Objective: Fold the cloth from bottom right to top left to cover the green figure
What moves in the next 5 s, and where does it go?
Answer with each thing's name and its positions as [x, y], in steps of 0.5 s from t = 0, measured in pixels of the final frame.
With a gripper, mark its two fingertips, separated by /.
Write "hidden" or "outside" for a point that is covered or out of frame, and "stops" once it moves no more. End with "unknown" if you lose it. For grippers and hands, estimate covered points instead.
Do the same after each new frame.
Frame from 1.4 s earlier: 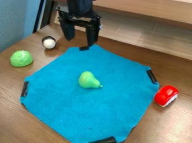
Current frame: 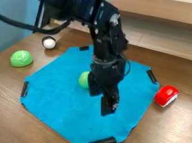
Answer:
blue cloth: [89, 93] [89, 93] [89, 93] [90, 93] [91, 92] [91, 92] [90, 87] [89, 83] [89, 77] [85, 71] [83, 71]
black robot gripper: [95, 95]/[106, 115] [96, 121]/[107, 138] [93, 130]/[104, 142] [95, 131]/[104, 142] [99, 131]/[105, 142] [100, 137]/[104, 141] [99, 117]/[104, 119] [94, 89]/[98, 88] [88, 65]/[92, 64] [80, 52]/[84, 51] [75, 53]/[82, 54]

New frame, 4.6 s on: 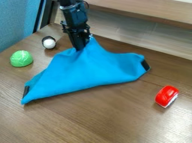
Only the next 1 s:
black robot gripper: [78, 50]/[82, 49] [74, 54]/[82, 55] [70, 57]/[82, 61]

